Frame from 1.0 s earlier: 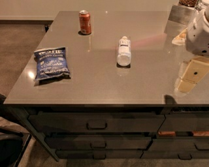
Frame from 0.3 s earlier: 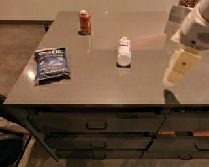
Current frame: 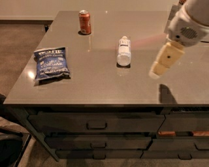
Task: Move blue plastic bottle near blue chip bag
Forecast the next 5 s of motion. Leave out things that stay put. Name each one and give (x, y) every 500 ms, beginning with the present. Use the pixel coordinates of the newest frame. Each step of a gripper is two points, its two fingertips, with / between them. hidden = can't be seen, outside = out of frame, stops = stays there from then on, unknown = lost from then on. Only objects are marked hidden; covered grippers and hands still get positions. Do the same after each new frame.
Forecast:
clear plastic bottle: (124, 52) (124, 52) (124, 52) (124, 52) (124, 52) (124, 52) (124, 52) (124, 52) (124, 52) (116, 52) (108, 51)
robot gripper: (153, 76)/(168, 38) (137, 70)/(170, 37) (131, 66)/(176, 38) (124, 59)/(173, 38) (113, 52)/(153, 39) (109, 51)/(147, 41) (104, 51)/(142, 43) (108, 53)/(140, 46) (116, 55)/(134, 51) (109, 56)/(125, 50) (102, 57)/(116, 49)

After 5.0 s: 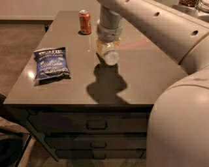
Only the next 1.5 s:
clear plastic bottle: (108, 51) (96, 56) (88, 59) (81, 60)
robot gripper: (102, 57)/(116, 49) (91, 61)/(105, 53) (83, 63)/(97, 55) (76, 65)/(91, 56)

